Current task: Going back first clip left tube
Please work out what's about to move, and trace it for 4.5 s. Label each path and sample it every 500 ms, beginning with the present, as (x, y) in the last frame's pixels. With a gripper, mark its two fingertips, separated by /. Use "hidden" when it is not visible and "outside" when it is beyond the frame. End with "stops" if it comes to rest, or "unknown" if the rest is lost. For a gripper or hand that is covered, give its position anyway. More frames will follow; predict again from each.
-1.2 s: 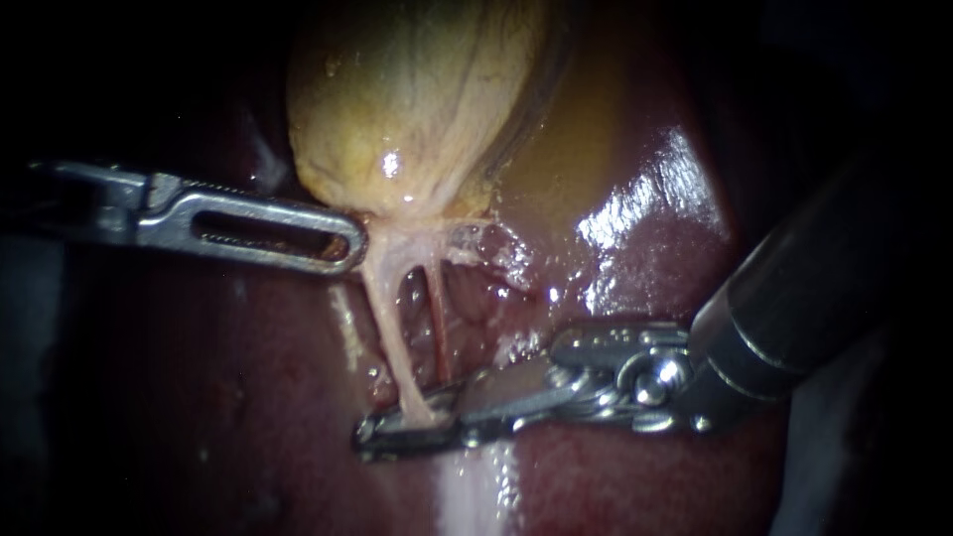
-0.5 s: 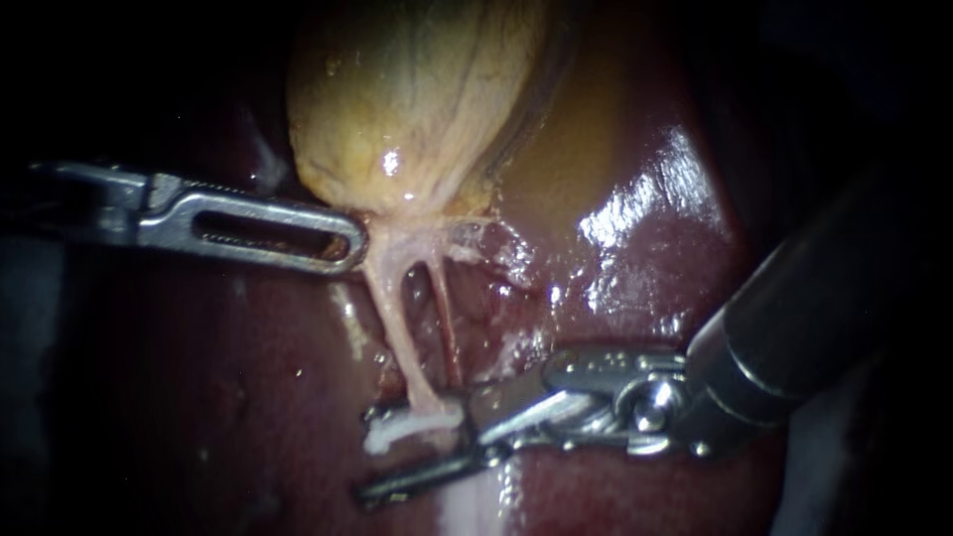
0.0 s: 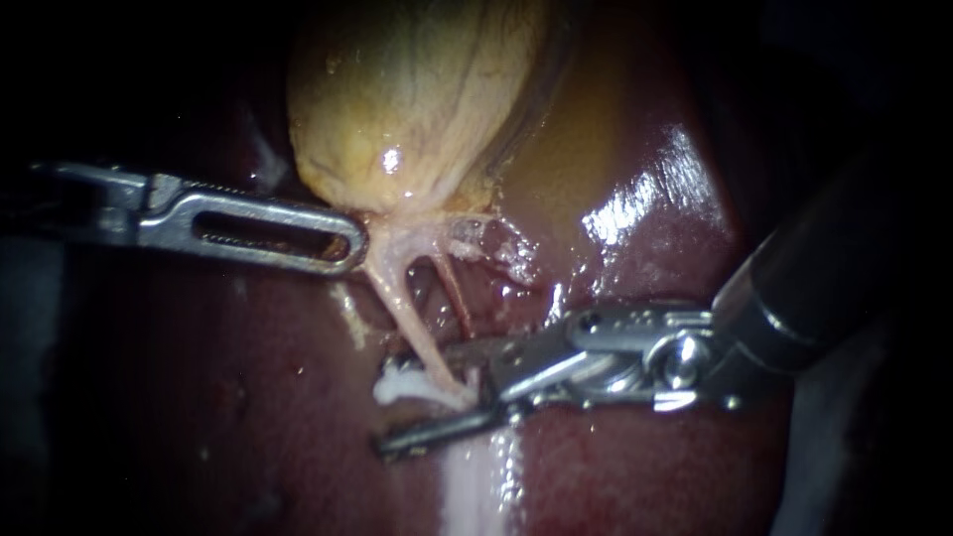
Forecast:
white surgical clip: (421, 390) (428, 377) (418, 388) (415, 409) (420, 417) (425, 402) (423, 402) (423, 402) (426, 403) (430, 406)
thick pale pink tube (cystic duct): (412, 328) (413, 330) (409, 333) (402, 336) (404, 337) (412, 331) (411, 333) (411, 333) (422, 334) (441, 336)
left gripper: (368, 237)/(365, 252) (368, 238)/(365, 253) (368, 240)/(365, 255) (368, 242)/(365, 257) (369, 242)/(366, 257) (369, 241)/(366, 256) (369, 241)/(366, 256) (369, 242)/(366, 257) (389, 248)/(386, 263) (423, 257)/(420, 272)
right gripper: (384, 368)/(374, 448) (425, 338)/(418, 421) (414, 355)/(407, 438) (384, 384)/(379, 471) (383, 390)/(378, 476) (409, 363)/(393, 441) (462, 327)/(447, 409) (536, 278)/(537, 370) (566, 258)/(569, 354) (567, 260)/(570, 355)

